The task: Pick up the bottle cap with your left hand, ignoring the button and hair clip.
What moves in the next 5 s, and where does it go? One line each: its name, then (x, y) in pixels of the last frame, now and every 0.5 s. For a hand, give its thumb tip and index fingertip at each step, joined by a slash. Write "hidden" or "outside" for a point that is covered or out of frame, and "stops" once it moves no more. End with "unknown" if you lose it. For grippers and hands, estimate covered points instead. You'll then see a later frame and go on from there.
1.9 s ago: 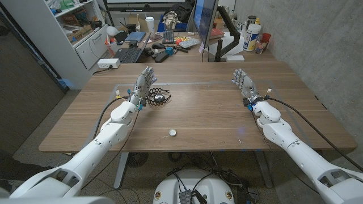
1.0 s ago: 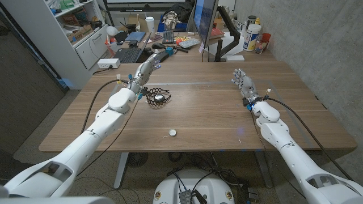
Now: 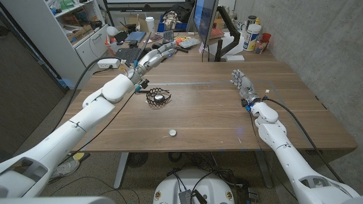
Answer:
left robot hand: (174, 50)/(175, 43) (183, 51)/(187, 42) (193, 56)/(199, 44) (200, 63)/(208, 51) (206, 71)/(215, 59) (202, 79)/(212, 65) (196, 86)/(206, 72) (191, 93)/(202, 79) (187, 99)/(200, 85) (185, 103)/(198, 90) (185, 106)/(198, 94)

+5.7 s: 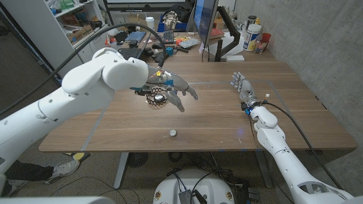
left robot hand: (183, 111)/(197, 99) (181, 114)/(195, 103) (178, 118)/(193, 106) (176, 121)/(191, 109) (174, 124)/(189, 111) (173, 126)/(187, 113) (172, 128)/(186, 116) (172, 130)/(185, 118) (171, 133)/(184, 120) (170, 135)/(183, 123) (169, 137)/(182, 125)

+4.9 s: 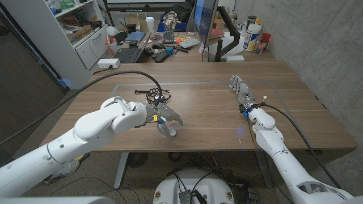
left robot hand: (169, 137)/(182, 125) (167, 138)/(180, 127) (166, 138)/(179, 130) (165, 139)/(178, 131) (165, 139)/(177, 132) (166, 138)/(176, 133) (167, 137)/(175, 133) (166, 137)/(174, 135) (165, 137)/(172, 136) (164, 135)/(172, 133) (164, 131)/(171, 129)

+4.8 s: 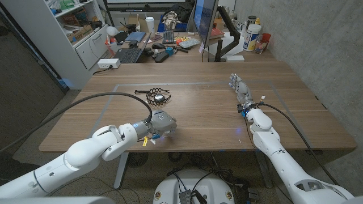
left robot hand: (164, 133)/(171, 131) (164, 129)/(171, 127) (163, 126)/(171, 125) (163, 123)/(170, 122) (163, 120)/(170, 119) (163, 117)/(170, 116) (163, 114)/(169, 114) (162, 112)/(169, 111) (161, 109)/(168, 109) (161, 107)/(168, 106) (162, 104)/(168, 104)

